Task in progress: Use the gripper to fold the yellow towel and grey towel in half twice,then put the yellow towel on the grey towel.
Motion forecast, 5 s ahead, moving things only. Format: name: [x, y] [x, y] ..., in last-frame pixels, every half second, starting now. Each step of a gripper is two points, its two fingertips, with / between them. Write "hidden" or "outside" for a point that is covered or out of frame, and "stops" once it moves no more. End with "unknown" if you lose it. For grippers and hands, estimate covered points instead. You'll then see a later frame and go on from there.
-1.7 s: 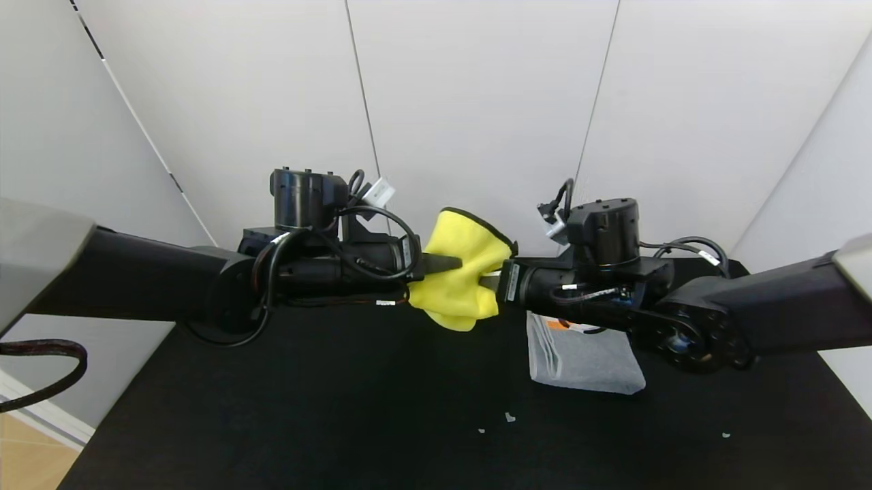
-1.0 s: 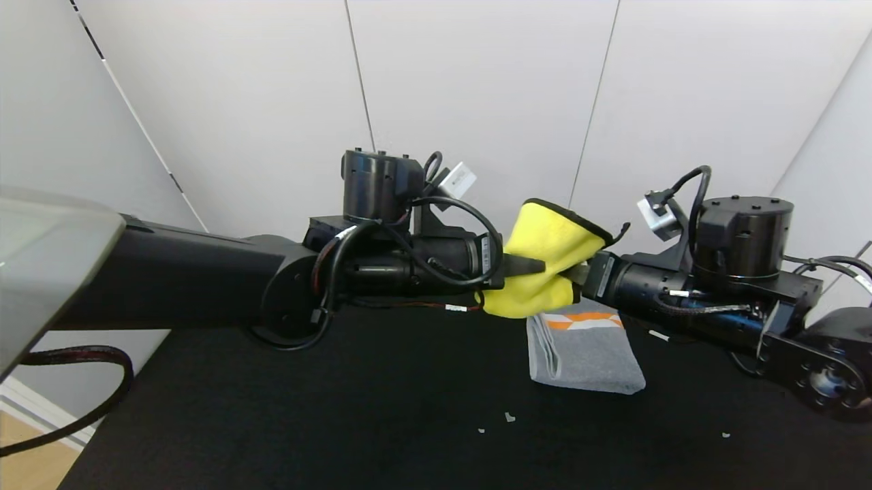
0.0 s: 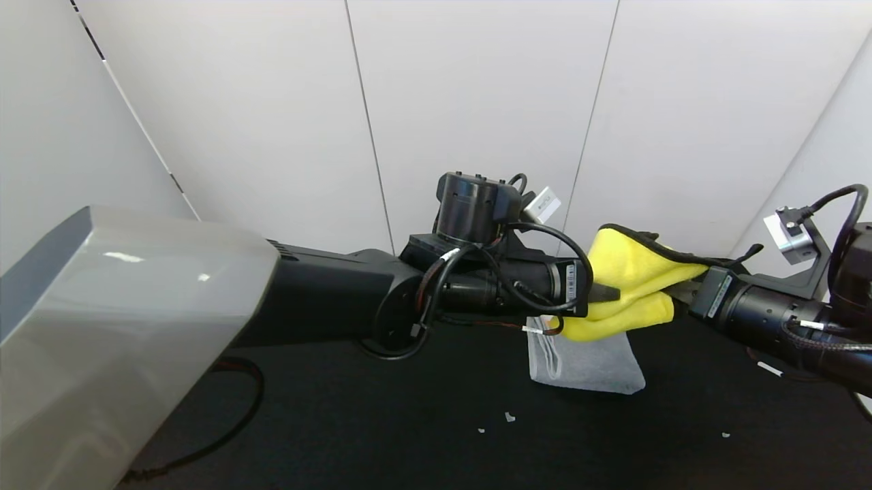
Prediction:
yellow towel: [627, 283] [633, 305] [639, 319] [607, 320] [588, 324] [576, 326] [569, 327] [565, 327] [561, 327] [553, 324] [553, 324]
robot's left gripper: [610, 299]/[616, 299] [617, 319]/[623, 320] [628, 336]/[634, 336] [594, 328]/[599, 328] [572, 327]/[577, 327] [559, 322]/[563, 322] [557, 325]/[561, 324] [556, 327]/[561, 327] [543, 328]/[572, 327] [530, 327]/[567, 325] [528, 327]/[569, 325]
robot's right gripper: [654, 282]/[657, 284] [661, 296]/[664, 298] [664, 309]/[666, 311] [644, 312]/[646, 313] [617, 334]/[620, 335] [597, 346]/[599, 347] [594, 349]/[597, 350] [593, 343]/[599, 346] [584, 339]/[609, 351] [590, 329]/[622, 344] [586, 321]/[620, 338]

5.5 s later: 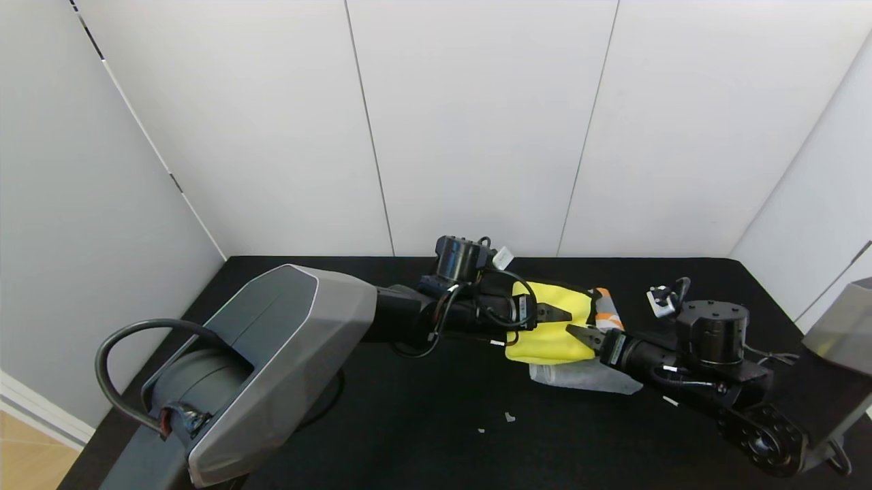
yellow towel: [552, 323] [550, 321] [549, 323] [553, 320] [570, 313] [585, 321] [584, 327] stops
robot's left gripper: [528, 323]/[570, 319] [528, 322]/[571, 318] [529, 322]/[572, 318] [529, 320]/[572, 315] [530, 311]/[574, 306] [527, 309]/[570, 303] [522, 306]/[565, 300] [522, 303]/[565, 297] [517, 292]/[562, 285] [496, 284]/[546, 281] [429, 285]/[489, 295]
robot's right gripper: [570, 332]/[605, 347] [561, 333]/[596, 348] [567, 335]/[584, 342] [578, 335]/[581, 336] [599, 318]/[601, 319] [614, 333]/[617, 334] [608, 347]/[611, 348] [597, 343]/[617, 353] [602, 342]/[632, 356] [620, 332]/[655, 348] [656, 337]/[697, 345]

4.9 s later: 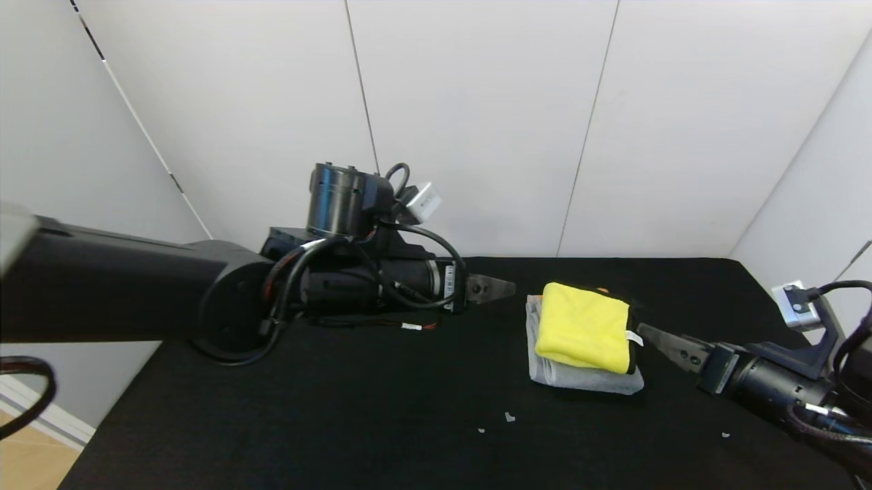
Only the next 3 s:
robot's left gripper: [452, 284]/[509, 292] [327, 294]/[392, 315] [108, 377]/[184, 420] outside outside outside outside
robot's right gripper: [645, 333]/[685, 343] [702, 352]/[749, 353] [827, 419]/outside outside outside outside outside

